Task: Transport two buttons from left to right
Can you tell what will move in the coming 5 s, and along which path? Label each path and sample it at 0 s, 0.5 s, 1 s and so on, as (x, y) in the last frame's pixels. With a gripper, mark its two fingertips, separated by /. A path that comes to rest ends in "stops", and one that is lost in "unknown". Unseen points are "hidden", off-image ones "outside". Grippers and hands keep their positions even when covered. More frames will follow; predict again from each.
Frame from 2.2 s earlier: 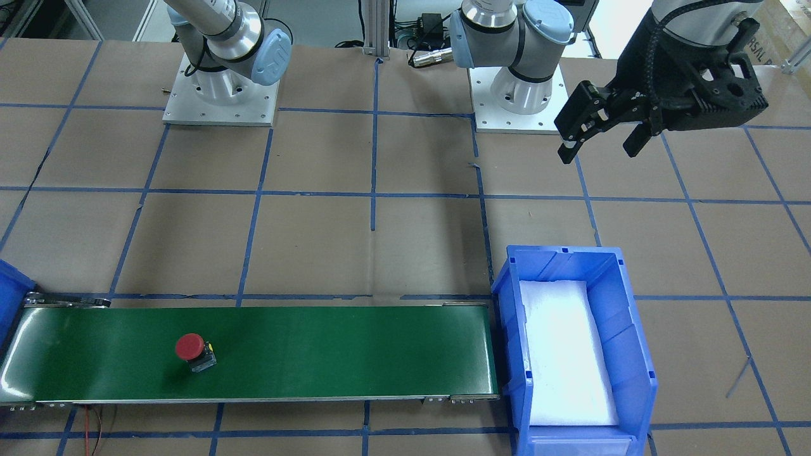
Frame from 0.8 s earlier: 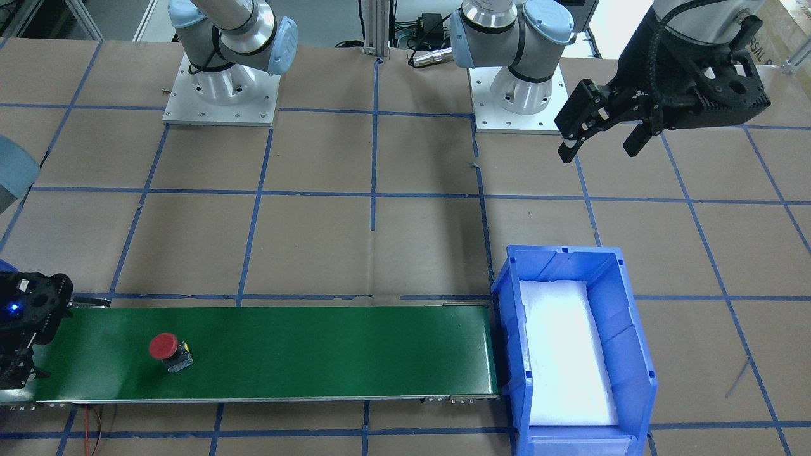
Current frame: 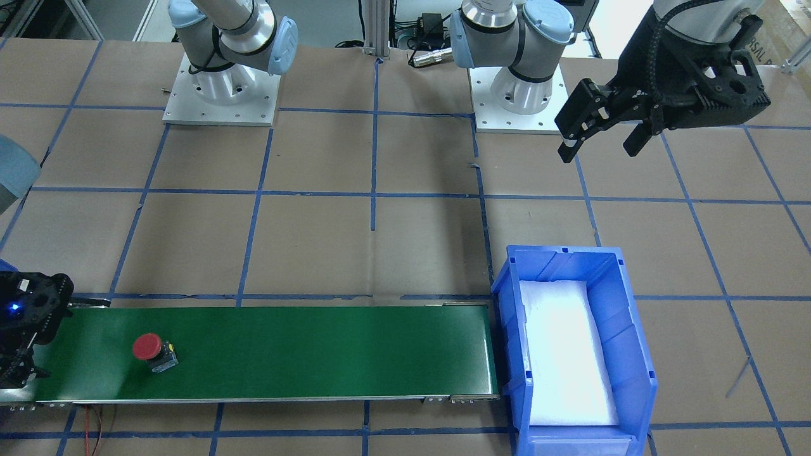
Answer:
red push button: (155, 352) (146, 352) (136, 352) (128, 352) (119, 352) (110, 352) (101, 352) (91, 352) (82, 352) (72, 351) (60, 349)

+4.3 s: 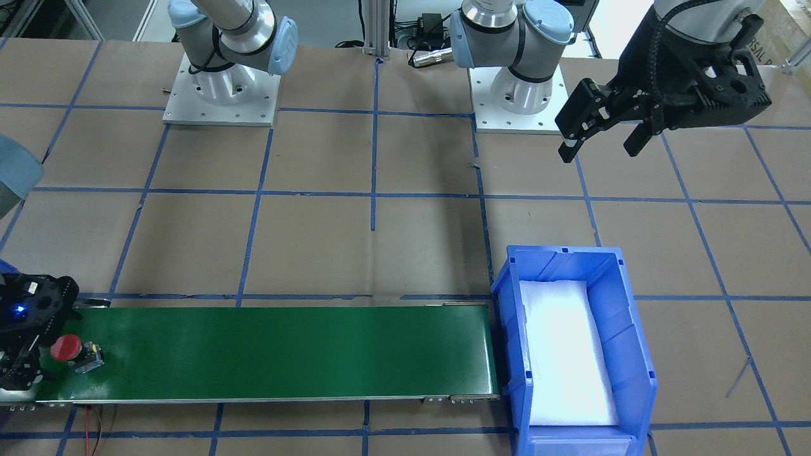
red push button: (76, 352) (64, 350) (53, 348) (47, 347) hidden hidden hidden hidden hidden hidden hidden
robot's right gripper: (69, 324)/(44, 379) (69, 325)/(45, 378) (61, 337)/(47, 368) (26, 344)/(14, 366) outside outside outside outside outside outside outside

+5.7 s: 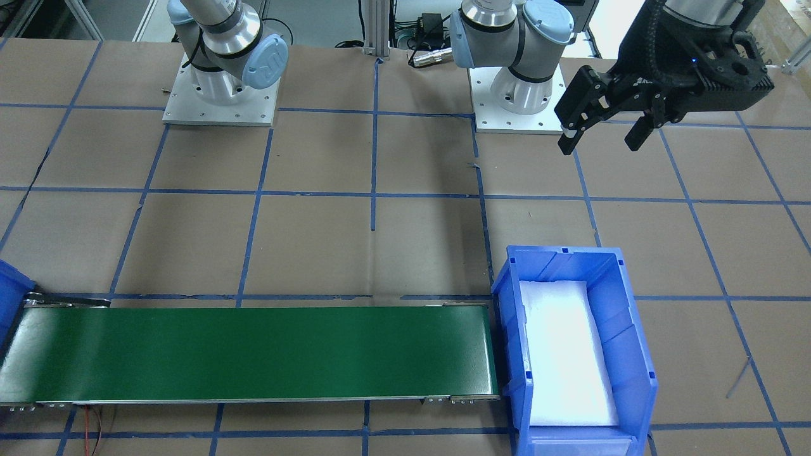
robot's left gripper: (626, 147)/(564, 150) (629, 149)/(567, 152) (636, 147)/(572, 149) (635, 155)/(571, 157) (637, 158)/(573, 160) (638, 159)/(574, 161) stops
robot's right gripper: outside outside outside (20, 124)/outside (140, 156)/(68, 186) (176, 173)/(100, 187) (185, 182)/(113, 180) (178, 181)/(107, 174) stops

